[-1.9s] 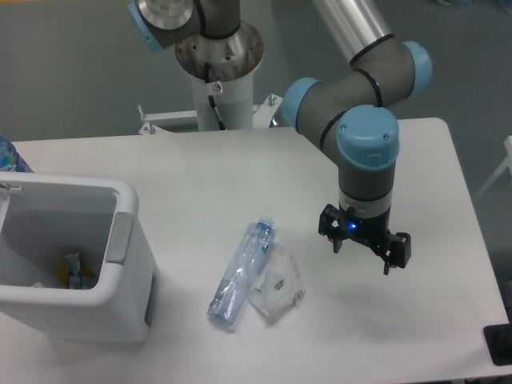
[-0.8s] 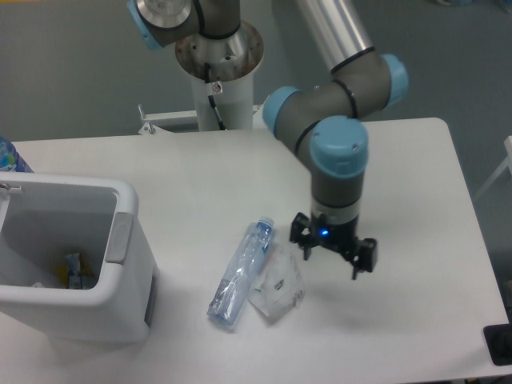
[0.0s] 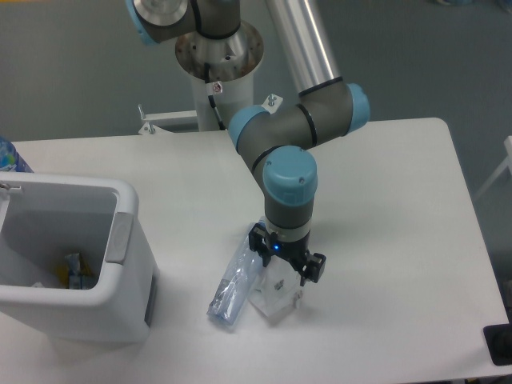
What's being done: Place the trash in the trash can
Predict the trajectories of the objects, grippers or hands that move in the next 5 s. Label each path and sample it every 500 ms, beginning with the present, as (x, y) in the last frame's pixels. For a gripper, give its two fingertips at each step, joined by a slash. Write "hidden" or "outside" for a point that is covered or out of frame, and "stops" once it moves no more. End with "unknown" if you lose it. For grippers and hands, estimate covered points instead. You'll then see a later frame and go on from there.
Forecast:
white plastic wrapper: (278, 285) (274, 294) (245, 297) (217, 300) (144, 277) (53, 253) (78, 257) (82, 258) stops
gripper: (302, 281)/(267, 263) (287, 279)/(287, 279) (289, 294)/(289, 294) (276, 307)/(276, 307) (180, 262)/(180, 262) (71, 228)/(66, 225) (88, 233)/(32, 200) (229, 269)/(166, 248) (273, 314)/(213, 294) (288, 332)/(235, 318) (266, 323)/(218, 309)

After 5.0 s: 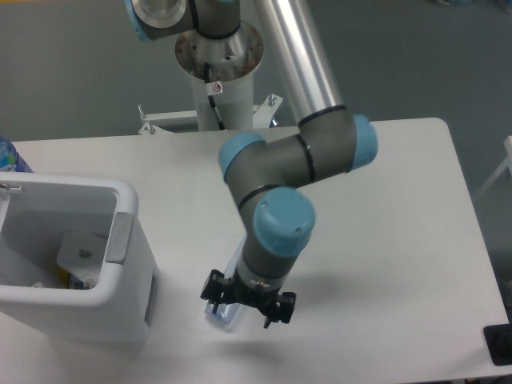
clear plastic bottle: (241, 274) (241, 274) (242, 275) (244, 276) (246, 278) (249, 287) (238, 287) (226, 288) (161, 257) (105, 234) (64, 228)
gripper: (266, 323)/(218, 309) (254, 314)/(211, 298) (247, 316)/(206, 299) (245, 316)/(214, 304) (249, 313)/(229, 306) (274, 323)/(254, 317) (284, 317)/(261, 308) (252, 295)/(226, 282) (191, 256)/(163, 236) (138, 236)/(111, 213) (93, 223)/(66, 200)

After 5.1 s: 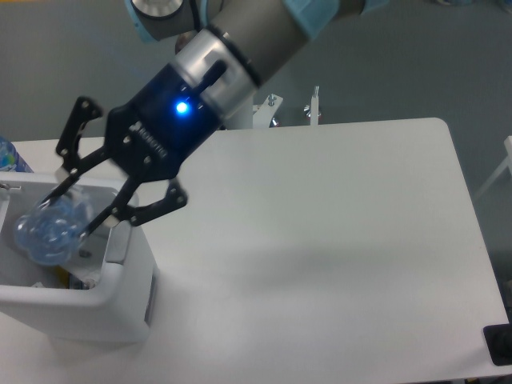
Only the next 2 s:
clear plastic bottle: (55, 227) (44, 249) (66, 249) (87, 242) (87, 242)
gripper: (86, 227)/(60, 204) (50, 269)/(25, 250) (73, 280)/(13, 231) (169, 279)/(107, 236) (331, 278)/(277, 260)

